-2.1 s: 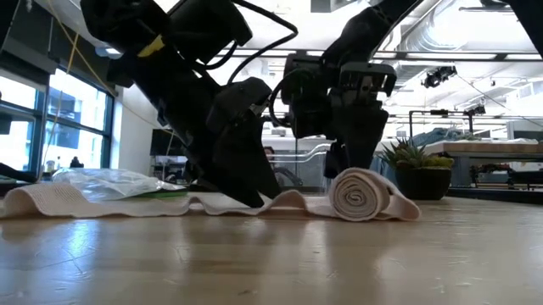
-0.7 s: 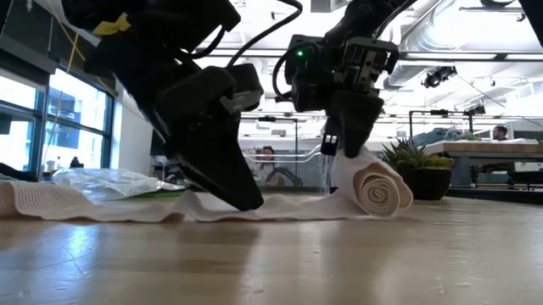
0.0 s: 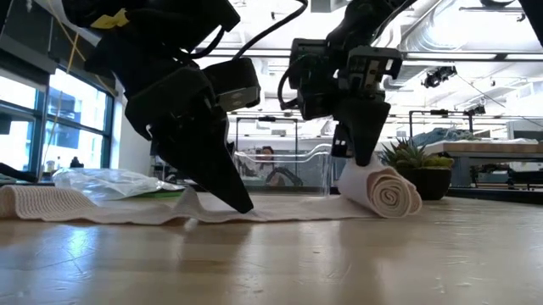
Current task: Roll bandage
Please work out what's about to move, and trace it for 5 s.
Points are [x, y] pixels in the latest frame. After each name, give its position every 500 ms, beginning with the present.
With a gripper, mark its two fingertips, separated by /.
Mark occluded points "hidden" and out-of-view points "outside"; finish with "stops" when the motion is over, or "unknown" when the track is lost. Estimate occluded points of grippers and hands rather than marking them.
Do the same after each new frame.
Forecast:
robot's left gripper: [245, 217]/[243, 217] [247, 215]/[247, 214] [255, 185]/[261, 177] [324, 155]/[325, 154] [407, 211]/[407, 211] [402, 216]/[402, 216] [393, 205]/[393, 205] [395, 194]/[395, 194] [393, 192]/[393, 192] [386, 192]/[386, 192] [386, 190]/[386, 190]
robot's right gripper: [362, 165]/[362, 165] [354, 164]/[350, 172] [349, 144]/[344, 151] [356, 186]/[356, 186] [351, 197]/[351, 197] [348, 201]/[348, 201] [352, 203]/[352, 203] [358, 205]/[358, 205] [366, 195]/[366, 195] [375, 197]/[375, 197] [386, 195]/[386, 195]

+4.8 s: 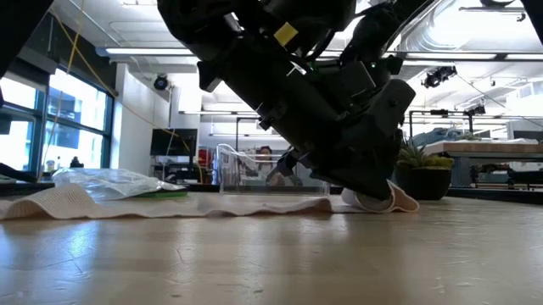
robot's left gripper: [387, 191]/[387, 191] [385, 188]/[385, 188] [374, 160]/[374, 160] [316, 176]/[316, 176] [298, 201]/[298, 201] [290, 208]/[290, 208] [288, 209]/[288, 209] [293, 207]/[293, 207] [289, 210]/[289, 210] [286, 212]/[286, 212] [274, 216]/[274, 216]
robot's right gripper: [383, 195]/[383, 195] [387, 195]/[387, 195] [380, 180]/[380, 180] [364, 159]/[364, 159] [329, 172]/[329, 172] [344, 194]/[344, 194] [336, 183]/[336, 183] [330, 183]/[330, 183] [315, 172]/[315, 172] [340, 194]/[340, 194] [331, 181]/[331, 181]

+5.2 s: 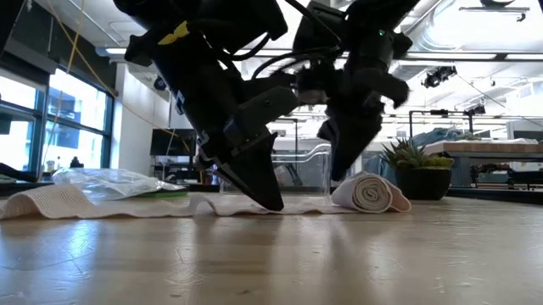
beige elastic bandage: [225, 204] [225, 204] [225, 204] [225, 204] [228, 204] [231, 203] [232, 203] [232, 202] stops
robot's left gripper: [271, 218]/[271, 218] [272, 218]/[272, 218] [273, 218]/[273, 218] [273, 218]/[273, 218] [273, 218]/[273, 218] [273, 218]/[273, 218] [275, 216]/[275, 216] [278, 212]/[278, 212] [283, 165]/[283, 165] [304, 136]/[304, 136] [328, 131]/[328, 131]
robot's right gripper: [333, 178]/[333, 178] [339, 164]/[339, 164] [339, 174]/[339, 174] [322, 201]/[322, 201] [346, 197]/[346, 197] [367, 198]/[367, 198] [342, 163]/[342, 163] [359, 157]/[359, 157] [367, 154]/[367, 154] [372, 153]/[372, 153] [443, 195]/[443, 195]

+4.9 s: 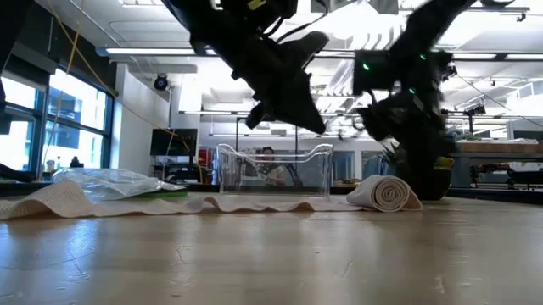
beige elastic bandage: [236, 202] [236, 202] [235, 202] [231, 202] [226, 202] [225, 203] [220, 203] [214, 204] [211, 204] stops
robot's left gripper: [324, 129]/[324, 129] [339, 168]/[339, 168] [349, 182]/[349, 182] [352, 190]/[352, 190] [349, 192]/[349, 192] [341, 192]/[341, 192] [296, 189]/[296, 189] [280, 201]/[280, 201] [282, 201]/[282, 201] [250, 169]/[250, 169] [181, 148]/[181, 148]
robot's right gripper: [424, 185]/[424, 185] [411, 209]/[411, 209] [409, 209]/[409, 209] [399, 204]/[399, 204] [379, 193]/[379, 193] [377, 192]/[377, 192] [369, 185]/[369, 185] [358, 181]/[358, 181] [314, 154]/[314, 154] [317, 145]/[317, 145] [326, 150]/[326, 150]

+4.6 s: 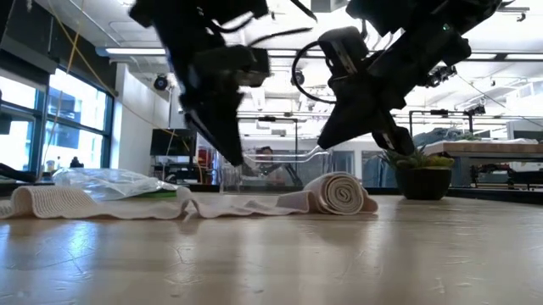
beige elastic bandage: [209, 204] [209, 204] [209, 204] [209, 204] [209, 204] [209, 204] [209, 204] [210, 204] [195, 202] stops
robot's left gripper: [238, 163]/[238, 163] [185, 139]/[185, 139] [183, 152]/[183, 152] [175, 158]/[195, 142] [176, 164]/[201, 146] [175, 201]/[207, 182] [165, 211]/[198, 194] [188, 201]/[190, 199] [161, 207]/[161, 207] [154, 192]/[154, 192] [166, 188]/[166, 188]
robot's right gripper: [320, 146]/[320, 146] [329, 150]/[329, 150] [348, 140]/[348, 140] [341, 124]/[341, 124] [324, 167]/[324, 167] [326, 170]/[326, 170] [327, 171]/[327, 171] [332, 178]/[332, 178] [334, 191]/[334, 191] [336, 190]/[336, 190] [318, 175]/[318, 175]

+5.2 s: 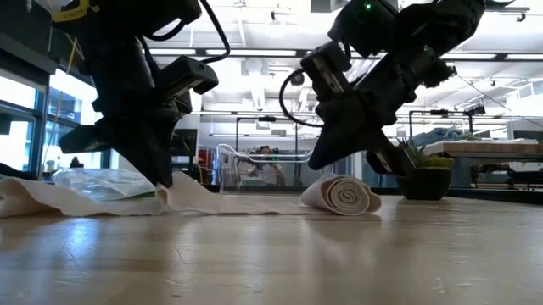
beige elastic bandage: [193, 199] [193, 199] [189, 199] [184, 199] [179, 198] [175, 197] [175, 198] [175, 200] stops
robot's left gripper: [167, 187]/[167, 187] [168, 187]/[168, 187] [169, 187]/[169, 187] [169, 187]/[169, 187] [173, 185]/[173, 185] [161, 181]/[161, 181] [146, 162]/[158, 155] [224, 170]/[230, 165] [227, 192]/[227, 192] [210, 198]/[210, 198] [187, 209]/[187, 209]
robot's right gripper: [312, 167]/[312, 167] [378, 188]/[378, 188] [363, 209]/[363, 209] [326, 174]/[326, 174] [319, 183]/[319, 183] [305, 163]/[305, 163] [307, 165]/[307, 165] [305, 164]/[305, 164] [302, 161]/[302, 161] [297, 168]/[297, 168] [296, 178]/[296, 178]

